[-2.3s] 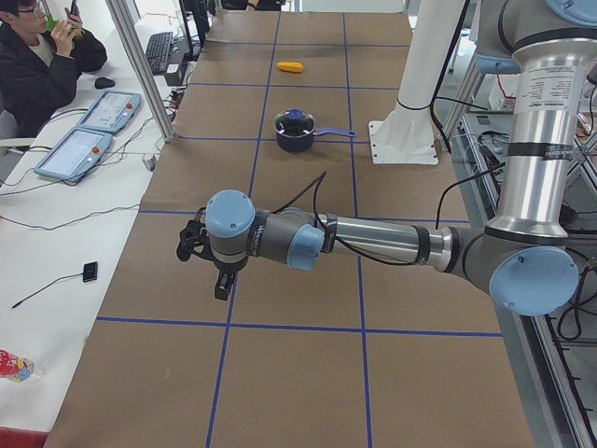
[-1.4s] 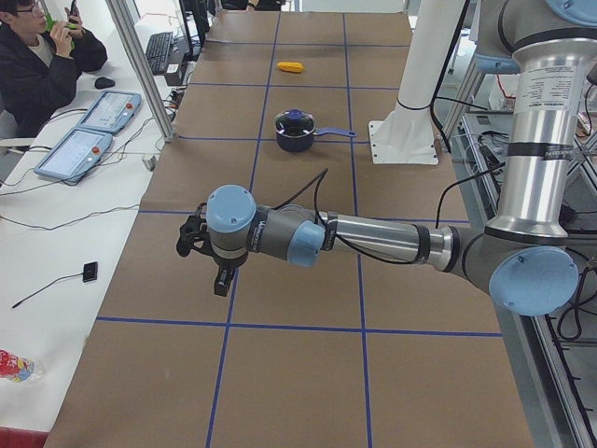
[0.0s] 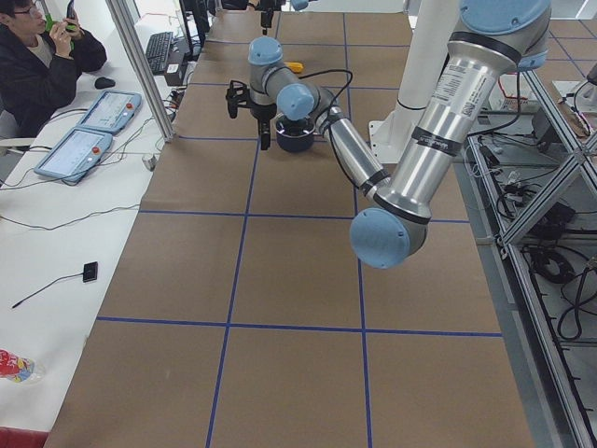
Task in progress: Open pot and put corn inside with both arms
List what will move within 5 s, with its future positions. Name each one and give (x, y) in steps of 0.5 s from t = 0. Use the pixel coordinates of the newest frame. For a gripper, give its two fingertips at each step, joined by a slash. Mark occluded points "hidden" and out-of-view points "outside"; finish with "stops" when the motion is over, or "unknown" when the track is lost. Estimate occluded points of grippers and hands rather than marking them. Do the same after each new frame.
robot's left gripper: (262, 152)/(260, 130) (286, 125)/(282, 106) (288, 115)/(284, 98) (293, 111)/(288, 95) (292, 110)/(287, 95) (291, 111)/(286, 96) (293, 112)/(288, 98) (294, 119)/(290, 105) (293, 123)/(290, 109) stops
robot's right gripper: (266, 35)/(270, 28) (271, 49)/(275, 41) (278, 59)/(281, 49) (284, 65)/(286, 55) (287, 70)/(289, 60) (290, 72)/(291, 62) stops

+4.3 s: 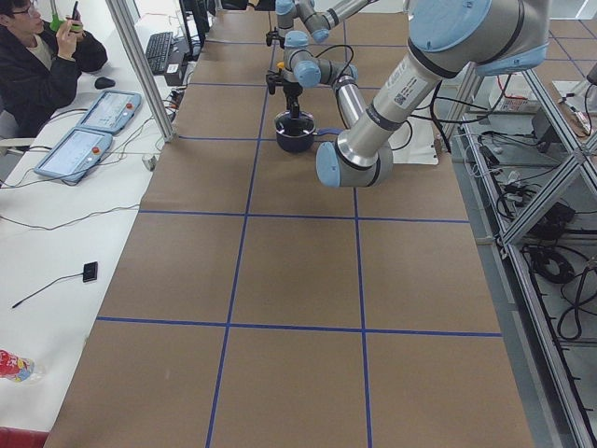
glass lid with blue knob: (295, 121) (295, 121) (295, 121) (295, 120) (295, 119) (295, 127) (295, 136) (291, 154) (285, 176) (278, 208) (276, 235)
yellow corn cob: (290, 67) (290, 67) (290, 67) (290, 66) (289, 65) (284, 61) (279, 55) (279, 58) (280, 63) (285, 73) (292, 83)
robot's left gripper: (293, 124)/(290, 110) (293, 123)/(290, 112) (293, 122)/(290, 112) (293, 121)/(290, 112) (293, 120)/(291, 110) (294, 119)/(292, 109) (292, 133)/(292, 123) (286, 151)/(288, 140) (279, 177)/(282, 165) (273, 204)/(278, 192) (265, 239)/(271, 225)
robot's right gripper: (290, 72)/(291, 64) (289, 73)/(291, 65) (289, 73)/(291, 66) (289, 72)/(290, 68) (289, 72)/(290, 68) (283, 68)/(285, 64) (278, 61)/(280, 57) (276, 58)/(279, 54) (277, 68)/(281, 64) (279, 75)/(284, 71) (290, 90)/(294, 85)

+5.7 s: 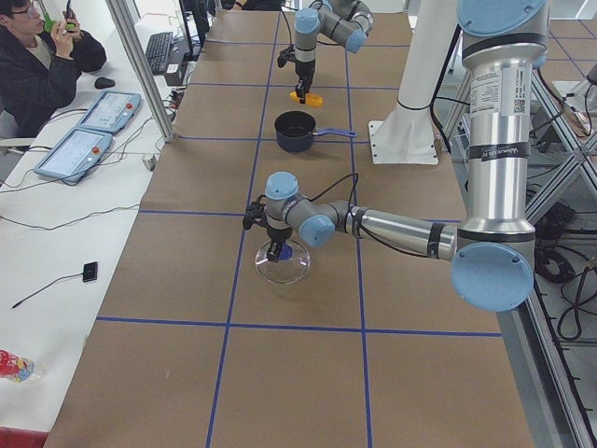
yellow corn cob: (306, 98) (307, 99) (308, 101) (307, 104) (303, 112) (298, 119) (296, 122) (296, 127) (296, 131) stops
robot's left gripper: (275, 260)/(281, 245) (276, 264)/(283, 249) (275, 265)/(283, 249) (275, 264)/(283, 246) (273, 249)/(283, 226) (273, 235)/(283, 210) (277, 235)/(287, 210) (277, 235)/(288, 210) (268, 242)/(280, 217) (242, 249)/(257, 222) (217, 271)/(235, 243)
robot's right gripper: (303, 104)/(306, 98) (306, 107)/(309, 101) (306, 108)/(309, 102) (306, 108)/(309, 102) (303, 113)/(306, 107) (295, 124)/(299, 118) (292, 127)/(296, 121) (284, 124)/(291, 111) (266, 94)/(273, 83) (257, 56)/(260, 46) (259, 27)/(259, 17)

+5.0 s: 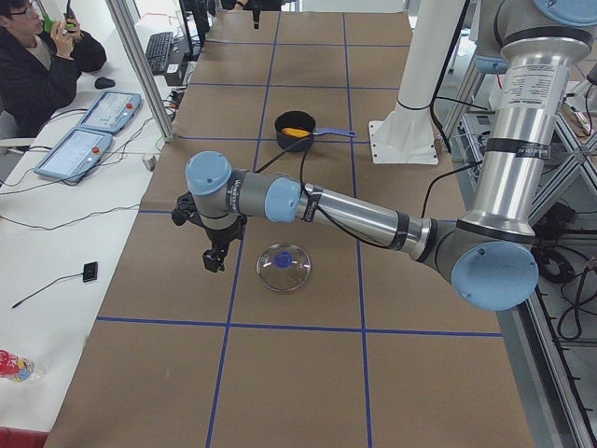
robot's left gripper: (216, 272)/(234, 244) (205, 289)/(225, 261) (202, 310)/(224, 279) (225, 341)/(245, 308) (230, 341)/(248, 307) (227, 334)/(244, 300) (220, 323)/(236, 289) (231, 320)/(245, 286) (234, 318)/(248, 284) (236, 320)/(249, 286) (240, 327)/(252, 293)
robot's right gripper: (259, 26)/(259, 17) (266, 16)/(265, 8) (275, 15)/(273, 7) (276, 15)/(274, 7) (274, 14)/(273, 7) (274, 14)/(273, 7) (273, 14)/(272, 7) (277, 13)/(277, 7) (282, 13)/(282, 7) stops

